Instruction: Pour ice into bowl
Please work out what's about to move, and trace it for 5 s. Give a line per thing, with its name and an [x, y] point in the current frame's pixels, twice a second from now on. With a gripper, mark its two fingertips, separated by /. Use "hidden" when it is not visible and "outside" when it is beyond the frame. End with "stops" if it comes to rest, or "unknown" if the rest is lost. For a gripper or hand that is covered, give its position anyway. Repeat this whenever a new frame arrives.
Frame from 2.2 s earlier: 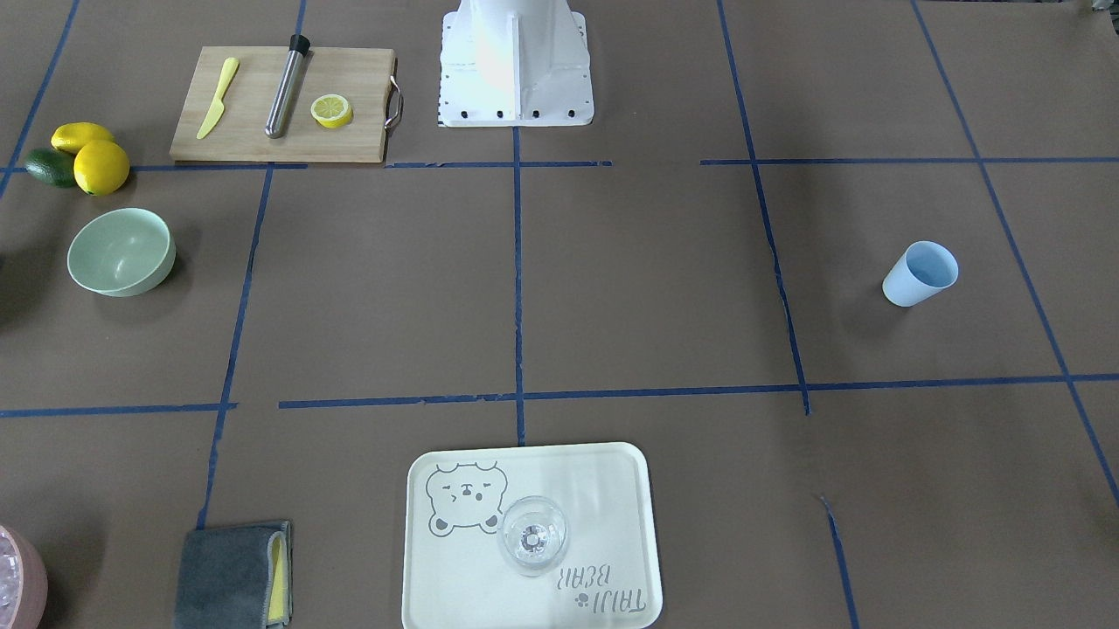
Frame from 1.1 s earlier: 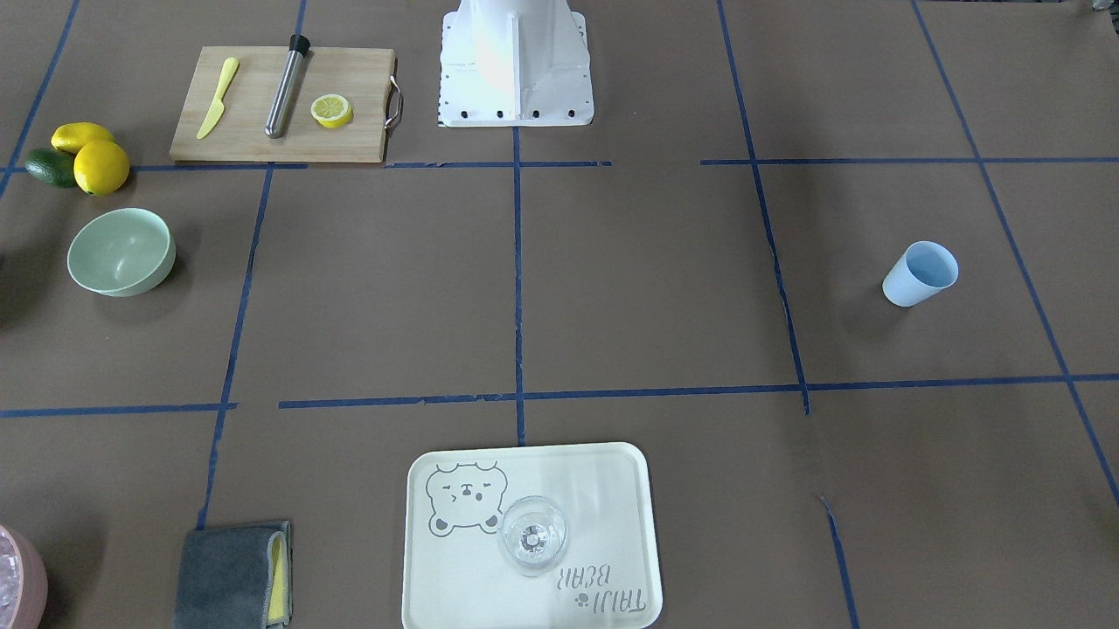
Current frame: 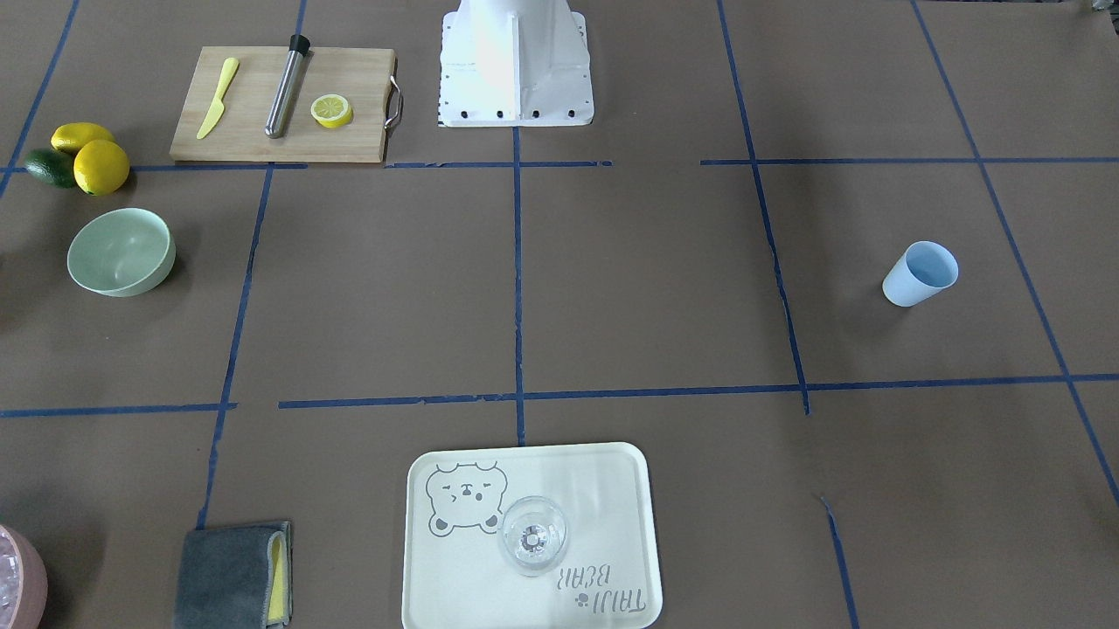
pale green bowl: [121, 252] [121, 252] [121, 252] [121, 252] [121, 252] [191, 245] [272, 238] [355, 234] [452, 250] [550, 265] [578, 272]
robot's right gripper: outside [93, 248]/[19, 262] [102, 248]/[44, 259] [93, 255]/[43, 264] [85, 261]/[64, 265] [94, 253]/[91, 254] [177, 248]/[174, 249] [312, 246]/[309, 247] [454, 237]/[451, 237] [540, 270]/[537, 269] [533, 275]/[530, 275]

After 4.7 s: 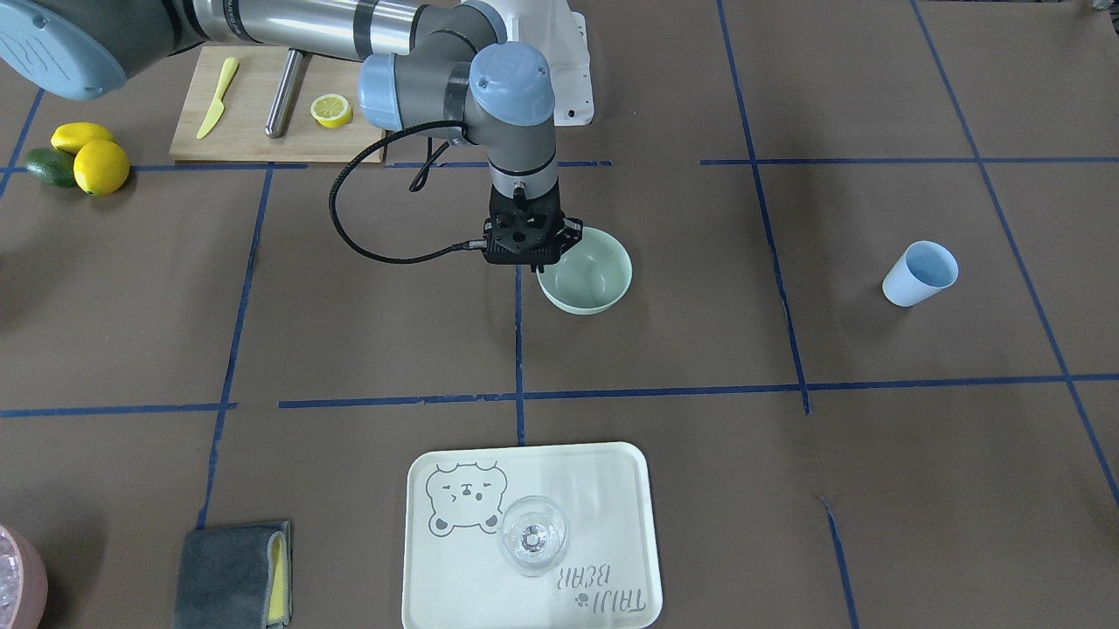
robot's left gripper: outside outside outside outside outside outside outside outside/[1057, 222] [1076, 257]/[1003, 235] [1026, 254]/[958, 241] [999, 253]/[936, 247]
robot's right gripper: [541, 273]/[538, 273] [531, 277]/[526, 277] [527, 286]/[487, 287] [387, 282]/[310, 291] [121, 316]/[29, 338] outside outside outside outside stops

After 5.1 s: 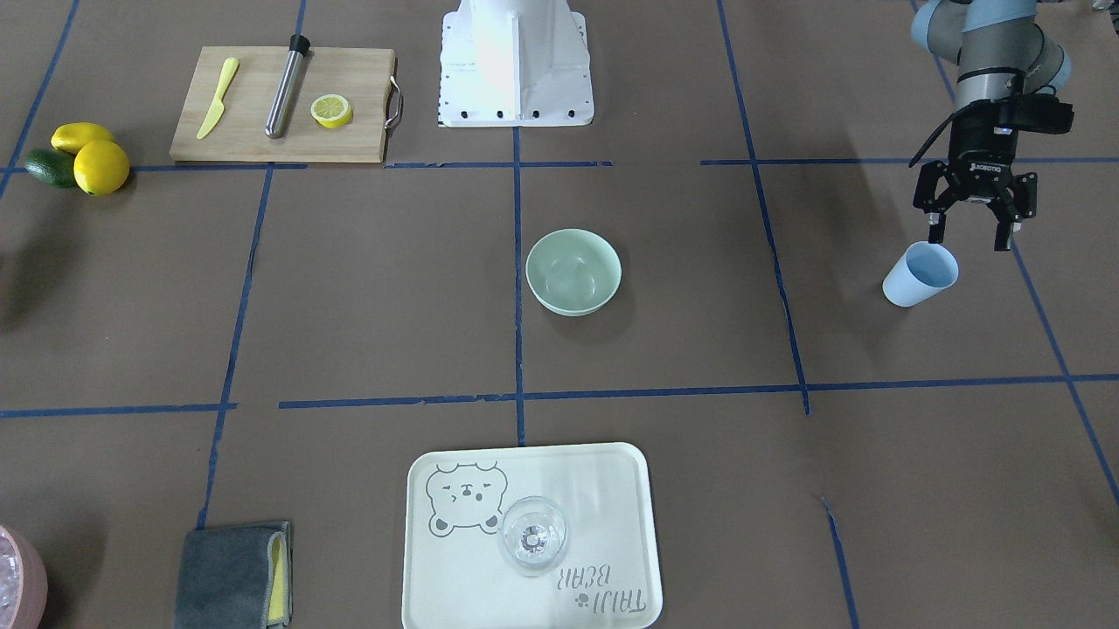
light blue cup: [920, 274] [920, 274] [920, 274] [920, 274] [920, 274] [922, 276] [926, 279] [930, 283] [929, 285] [918, 286] [867, 281]
ice cubes: hidden hidden hidden hidden hidden hidden hidden hidden hidden [913, 288] [863, 284]
robot's left gripper: [995, 253]/[933, 248] [977, 252]/[917, 248] [955, 259]/[896, 256] [941, 272]/[883, 270] [942, 276]/[884, 274] [951, 282]/[893, 281] [950, 292]/[892, 293] [953, 306]/[895, 308] [941, 314]/[889, 316] [934, 312]/[892, 311] [913, 307]/[866, 304]

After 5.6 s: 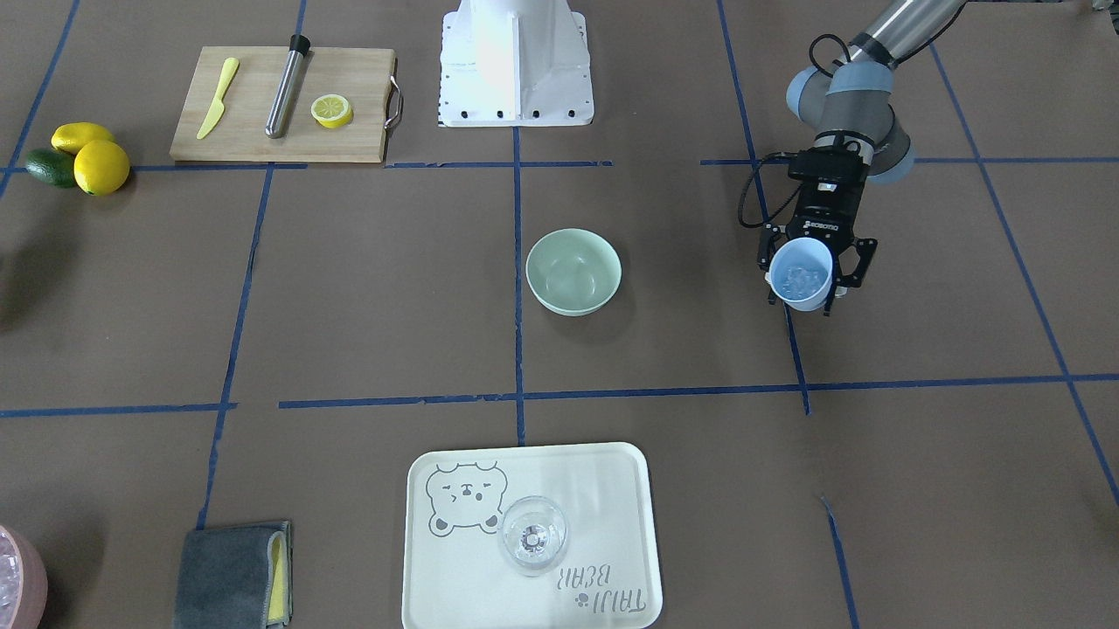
light blue cup: [801, 274] [717, 290] [674, 280] [636, 266] [625, 263] [627, 265] [627, 263] [626, 261] [643, 258] [700, 257] [757, 255]
ice cubes: [799, 280] [718, 295] hidden hidden hidden [566, 280] stops
robot's left gripper: [802, 321]/[752, 311] [737, 337]/[692, 328] [687, 319]/[656, 315] [641, 297]/[629, 301] [635, 296]/[636, 305] [631, 295]/[641, 306] [630, 295]/[646, 306] [627, 287]/[641, 301] [642, 297]/[636, 304] [706, 317]/[671, 307] [776, 307]/[730, 294]

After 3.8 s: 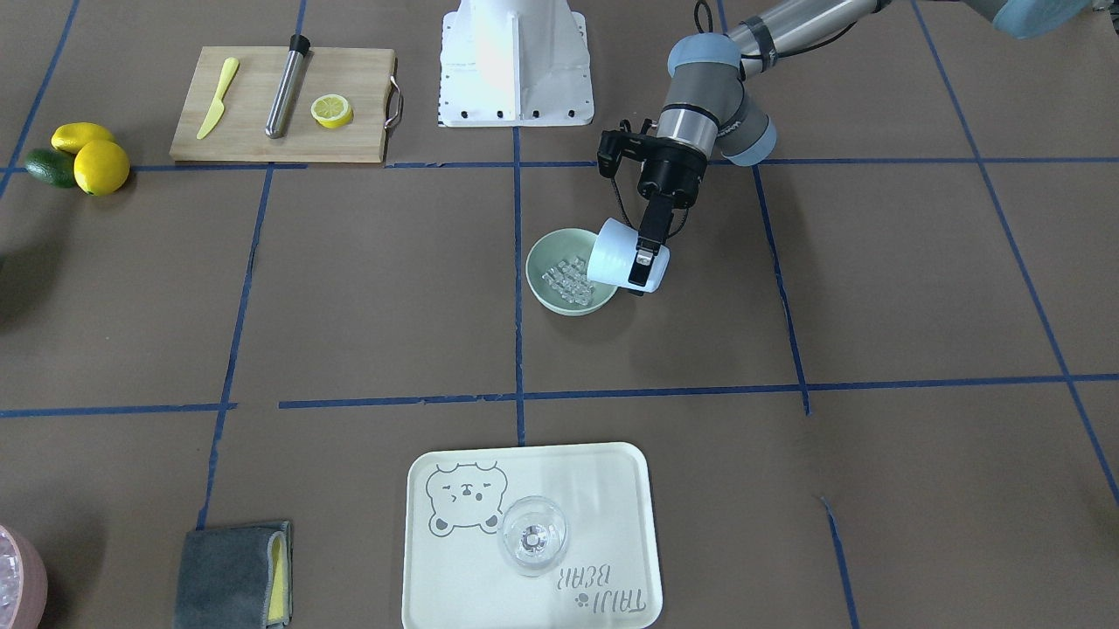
light blue cup: [626, 259] [683, 257] [740, 256] [810, 256] [892, 256] [944, 261] [952, 264] [937, 264] [922, 264] stops
robot's left gripper: [634, 289]/[635, 299] [683, 317]/[656, 311] [759, 310]/[715, 298] [821, 291]/[774, 273] [892, 287]/[851, 274] [956, 299]/[914, 295] [951, 294]/[913, 292] [936, 296]/[897, 295] [921, 298]/[882, 297] stops

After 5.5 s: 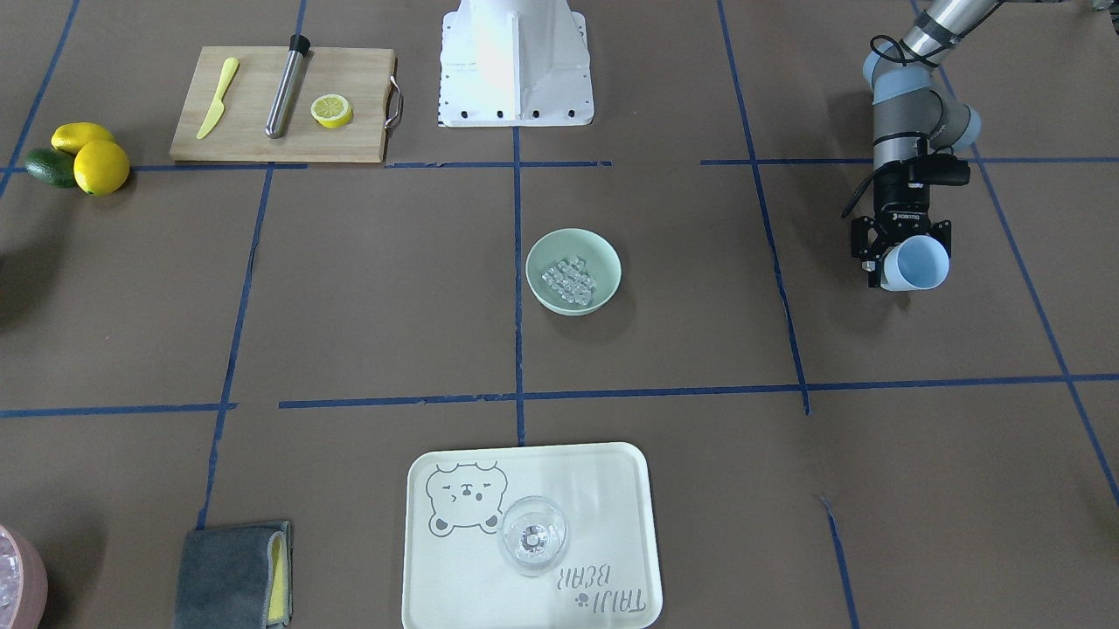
robot's left gripper: [924, 295]/[879, 293] [932, 289]/[877, 286] [936, 286]/[881, 282] [942, 284]/[887, 279] [945, 282]/[890, 278] [952, 278]/[897, 274] [942, 272]/[887, 266] [958, 257]/[899, 248] [952, 250]/[887, 235] [1001, 284]/[925, 268] outside/[1060, 293]

